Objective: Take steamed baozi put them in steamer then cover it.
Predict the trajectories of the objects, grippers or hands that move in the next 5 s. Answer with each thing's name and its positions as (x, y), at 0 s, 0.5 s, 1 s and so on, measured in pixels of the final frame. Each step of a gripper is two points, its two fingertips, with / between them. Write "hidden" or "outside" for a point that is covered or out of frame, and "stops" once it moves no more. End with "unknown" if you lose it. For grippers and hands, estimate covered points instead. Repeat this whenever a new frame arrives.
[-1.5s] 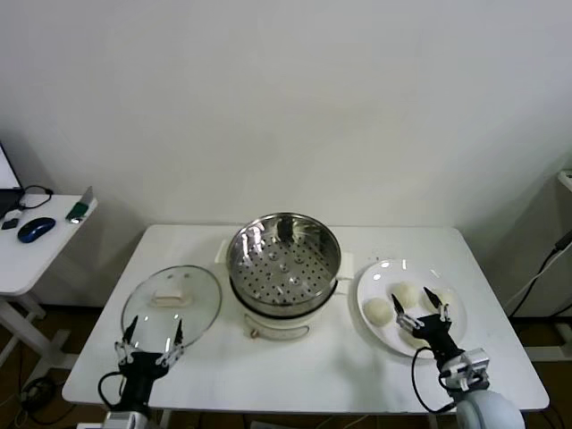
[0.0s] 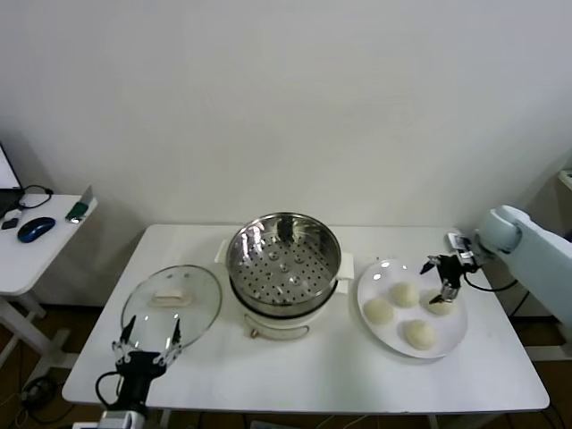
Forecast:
white baozi: (404, 294) (404, 294) (404, 295) (403, 286) (396, 268) (368, 216) (326, 222) (288, 228) (284, 245) stops
robot's right gripper: (423, 278)/(433, 307) (412, 279)/(423, 306) (405, 285)/(417, 311) (407, 284)/(416, 304) (393, 249)/(406, 269) (346, 204)/(367, 219) (297, 213)/(321, 218) (281, 235)/(305, 235) (273, 246)/(302, 245) (279, 236)/(311, 236) (320, 205)/(350, 220)

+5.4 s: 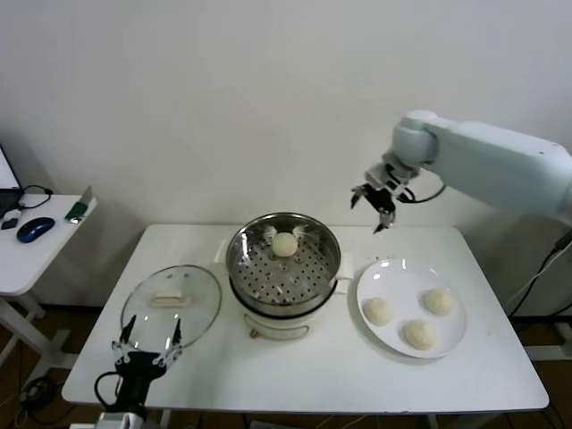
white baozi: (378, 311) (378, 311) (378, 311) (377, 311) (377, 309) (381, 280) (362, 233) (304, 226) (269, 254) (262, 264) (259, 270)
robot's left gripper: (138, 313)/(181, 316) (136, 319)/(179, 323) (135, 323)/(178, 327) (134, 325)/(177, 329) (133, 326)/(176, 329) (136, 323)/(179, 327) (149, 325)/(192, 330) stops
robot's right gripper: (374, 222)/(391, 250) (395, 276)/(406, 306) (386, 295)/(395, 324) (380, 298)/(389, 326) (381, 300)/(388, 322) (388, 267)/(394, 288) (354, 213)/(359, 235) (293, 221)/(298, 243) (268, 257)/(274, 279) (261, 262)/(267, 284) (264, 256)/(270, 281)

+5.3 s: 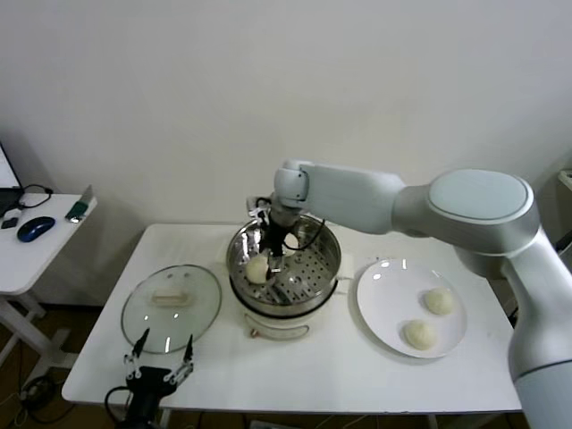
white baozi: (419, 334) (419, 334) (419, 334) (419, 334) (418, 333) (416, 332) (411, 302) (391, 248) (331, 229) (301, 261) (293, 282)
robot's left gripper: (151, 326)/(194, 332) (152, 328)/(194, 334) (148, 329)/(191, 334) (146, 333)/(188, 338) (145, 336)/(188, 341) stops
robot's right gripper: (268, 249)/(276, 276) (319, 228)/(330, 256) (390, 261)/(403, 291) (420, 305)/(436, 337) (421, 318)/(437, 349) (417, 321)/(431, 346) (413, 296)/(429, 318) (377, 228)/(403, 243) (308, 231)/(337, 234) (287, 269)/(316, 265) (283, 287)/(311, 282)

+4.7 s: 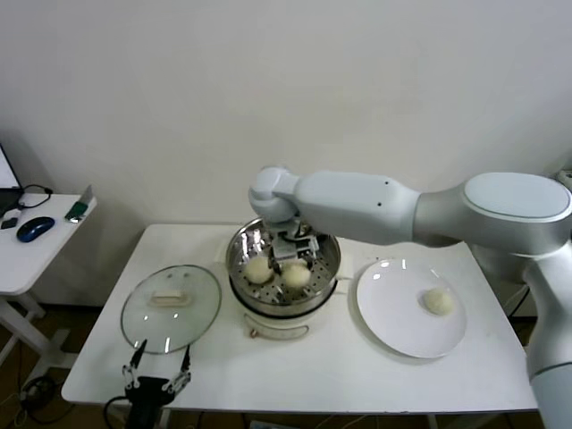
white baozi: (296, 273) (291, 288) stops
white baozi: (438, 301) (438, 301) (438, 301) (438, 301) (438, 301) (438, 301) (438, 301) (437, 300) (426, 280) (382, 225) (325, 215)
robot's left gripper: (149, 337)/(191, 342) (149, 337)/(191, 342) (148, 336)/(190, 341) (143, 329)/(185, 333) (145, 326)/(188, 330) (141, 331)/(184, 335) (143, 334)/(185, 338) (143, 336)/(185, 340) (147, 333)/(190, 337) (159, 334)/(201, 339) (176, 329)/(217, 338)
robot's right gripper: (284, 277)/(312, 272) (280, 290)/(311, 285) (281, 268)/(316, 266) (336, 223)/(364, 244) (411, 260)/(426, 289) (439, 287)/(450, 316) (440, 287)/(450, 316) (440, 294)/(448, 315) (429, 275)/(435, 294) (380, 214)/(384, 233) (327, 211)/(331, 230)

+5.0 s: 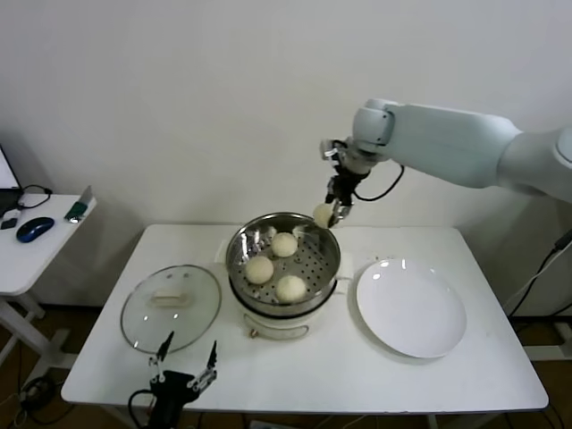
white baozi: (325, 215) (310, 240) (311, 254) (312, 260) stops
robot's left gripper: (176, 329)/(217, 338) (174, 328)/(215, 337) (173, 328)/(214, 337) (172, 328)/(212, 337) (166, 326)/(207, 335) (157, 320)/(199, 327) (149, 312)/(191, 320) (131, 293)/(168, 308) (151, 283)/(167, 304) (165, 276)/(172, 298) (168, 269)/(173, 290)
robot's right gripper: (327, 211)/(331, 230) (315, 236)/(320, 255) (315, 249)/(321, 270) (315, 238)/(322, 266) (321, 208)/(324, 237) (342, 197)/(335, 226) (375, 187)/(355, 210) (418, 202)/(388, 215) (450, 240)/(417, 246) (460, 258)/(426, 263) (467, 265)/(432, 269)

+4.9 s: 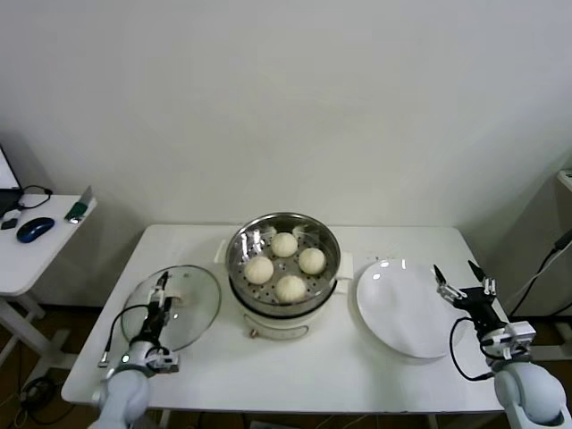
glass lid with white handle: (171, 308) (171, 307) (158, 299) (144, 285) (150, 262) (204, 248) (266, 250) (282, 254) (283, 257) stops
robot's left gripper: (168, 271)/(173, 292) (171, 268)/(175, 284) (168, 273)/(169, 276) (149, 257)/(150, 259) (140, 227)/(142, 229) (204, 211)/(205, 213) (269, 213)/(269, 215) (290, 217)/(291, 219) (287, 220)/(287, 223) (288, 223)/(288, 225) (289, 224)/(289, 227)
robot's right gripper: (467, 264)/(432, 268) (465, 270)/(430, 275) (464, 271)/(429, 275) (463, 266)/(428, 272) (453, 263)/(420, 271) (447, 266)/(415, 274) (450, 269)/(417, 278) (452, 271)/(419, 280) (447, 269)/(414, 278) stops

